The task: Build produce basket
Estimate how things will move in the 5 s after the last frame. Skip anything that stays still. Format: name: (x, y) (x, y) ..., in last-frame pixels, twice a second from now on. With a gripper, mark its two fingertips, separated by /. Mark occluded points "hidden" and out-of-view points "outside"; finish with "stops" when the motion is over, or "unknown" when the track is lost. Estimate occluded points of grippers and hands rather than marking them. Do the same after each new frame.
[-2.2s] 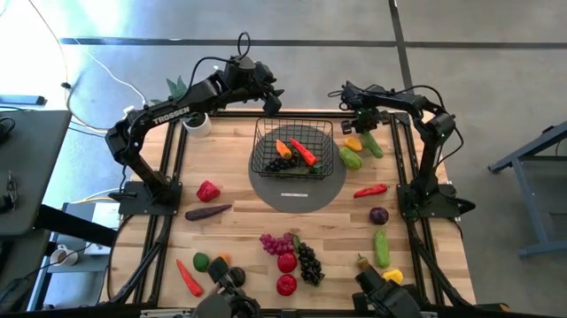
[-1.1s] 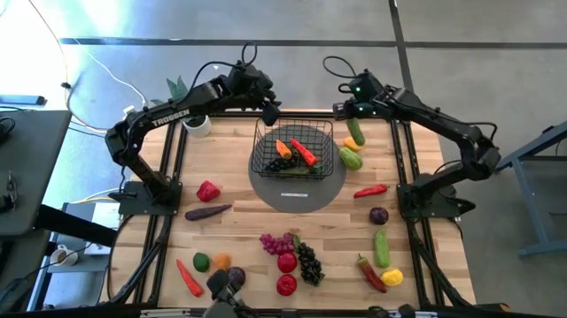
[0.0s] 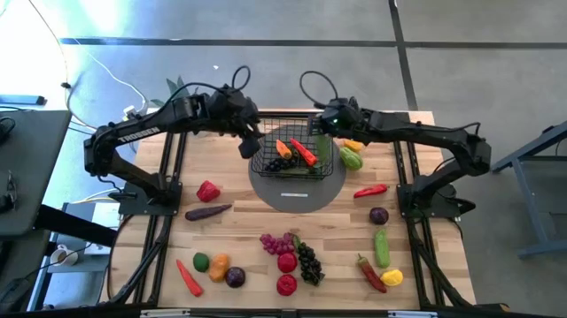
green cucumber: (322, 148) (317, 157) (311, 157) (305, 156) stops
robot's left gripper: (260, 123)/(265, 135) (265, 139)/(268, 152) (266, 146)/(268, 160) (262, 146)/(265, 160) (260, 188)/(258, 201) (267, 205)/(263, 219) (271, 217)/(267, 231) (276, 233)/(271, 245) (277, 238)/(272, 250) (277, 236)/(273, 247) (275, 236)/(275, 238)
robot's right gripper: (315, 122)/(318, 122) (308, 135)/(312, 134) (305, 136)/(314, 135) (306, 131)/(315, 130) (305, 138)/(313, 135) (303, 144)/(311, 141) (302, 146)/(310, 142) (305, 147)/(312, 144) (306, 149)/(314, 145) stops

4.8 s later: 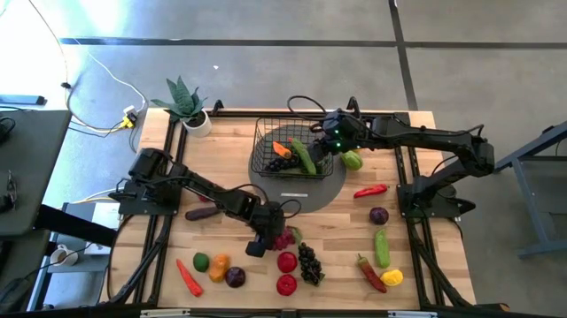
red grape bunch: (280, 238) (281, 238) (279, 231) (279, 200) (278, 168) (278, 145) (278, 139) (274, 144) (270, 149) stops
robot's left gripper: (276, 235)/(274, 239) (275, 239)/(274, 240) (274, 234)/(274, 235) (278, 216)/(278, 217) (279, 175)/(279, 176) (274, 145)/(274, 146) (277, 143)/(277, 145) (277, 139)/(279, 145) (276, 127)/(281, 137) (276, 114)/(282, 125) (274, 116)/(280, 127)
robot's right gripper: (308, 150)/(315, 145) (310, 150)/(318, 145) (313, 149)/(322, 146) (318, 142)/(326, 139) (319, 142)/(328, 139) (320, 139)/(329, 137) (336, 154)/(345, 151) (354, 168)/(363, 162) (362, 184)/(370, 177) (365, 193)/(369, 183) (365, 193)/(365, 181)

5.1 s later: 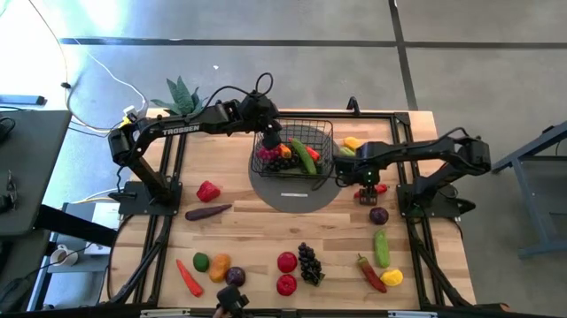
red chili pepper: (371, 191) (371, 191) (370, 191) (368, 191) (357, 176) (332, 148) (316, 136) (310, 146) (309, 153) (307, 161) (307, 161)
robot's left gripper: (273, 116)/(279, 127) (273, 116)/(279, 126) (273, 116)/(278, 126) (272, 117)/(277, 128) (273, 120)/(278, 131) (272, 116)/(276, 128) (264, 126)/(267, 139) (249, 148)/(251, 161) (229, 169)/(232, 181) (214, 193)/(215, 205) (204, 214)/(199, 227)
robot's right gripper: (368, 194)/(368, 182) (367, 195)/(368, 183) (368, 196)/(369, 186) (364, 193)/(365, 190) (352, 177)/(354, 175) (323, 145)/(325, 143) (309, 138)/(311, 137) (306, 148)/(309, 147) (305, 150)/(311, 147) (299, 144)/(308, 140) (295, 139)/(304, 135)

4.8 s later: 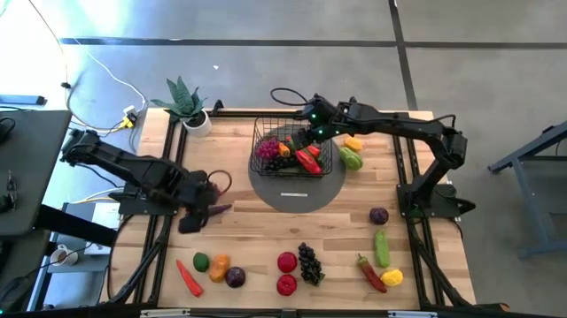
orange-red chili pepper: (190, 279) (190, 279) (190, 279) (190, 279) hidden hidden hidden hidden (242, 221) (260, 179) (267, 162)
robot's left gripper: (207, 205)/(206, 218) (195, 234)/(189, 248) (191, 265)/(182, 278) (193, 276)/(184, 289) (195, 274)/(186, 286) (189, 284)/(186, 288) (189, 290)/(187, 293) (208, 276)/(207, 279) (245, 223)/(245, 227) (260, 180)/(260, 183) (272, 151)/(273, 154)
robot's right gripper: (297, 140)/(305, 136) (298, 143)/(307, 137) (299, 147)/(306, 140) (301, 148)/(308, 141) (301, 148)/(308, 141) (304, 150)/(311, 143) (306, 151)/(312, 143) (314, 157)/(320, 148) (317, 156)/(322, 147) (317, 153)/(324, 144) (327, 142)/(337, 134)

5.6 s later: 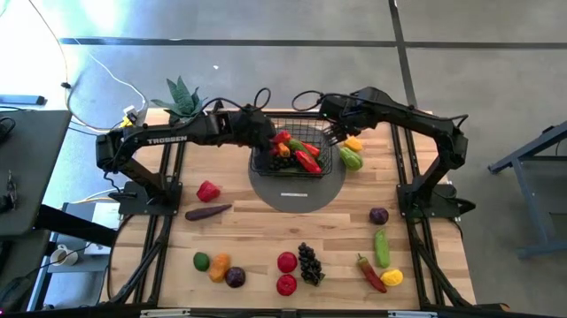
orange-red chili pepper: (276, 141) (278, 166) (279, 170) stops
small yellow-orange pepper: (353, 144) (353, 144) (353, 144) (353, 144) (353, 144) (353, 144) (353, 144) (354, 143) (356, 141) (355, 136) (343, 116)
robot's left gripper: (276, 139)/(277, 144) (278, 133)/(281, 145) (276, 128)/(280, 142) (276, 128)/(280, 141) (273, 122)/(278, 135) (271, 118)/(276, 131) stops
robot's right gripper: (343, 132)/(353, 126) (347, 132)/(362, 124) (355, 125)/(370, 114) (355, 117)/(369, 108) (352, 121)/(366, 113) (349, 137)/(362, 130) (348, 144)/(360, 136) (350, 146)/(362, 139) (354, 146)/(362, 142) (354, 139)/(362, 136) (338, 123)/(345, 120)

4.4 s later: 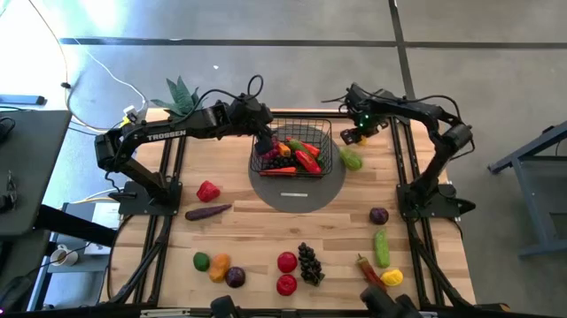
small yellow-orange pepper: (358, 140) (345, 120) (325, 118) (314, 132) (314, 138) stops
robot's left gripper: (271, 118)/(276, 131) (269, 120)/(274, 133) (262, 115)/(268, 129) (254, 129)/(258, 142) (254, 138)/(257, 152) (242, 151)/(245, 165) (231, 168)/(233, 182) (214, 194)/(214, 208) (215, 201)/(215, 215) (219, 202)/(220, 216) (220, 208)/(221, 216)
robot's right gripper: (354, 142)/(362, 139) (344, 126)/(352, 124) (317, 123)/(324, 121) (307, 141)/(315, 139) (303, 147)/(313, 143) (299, 139)/(309, 135) (297, 131)/(307, 125) (303, 136)/(312, 128) stops

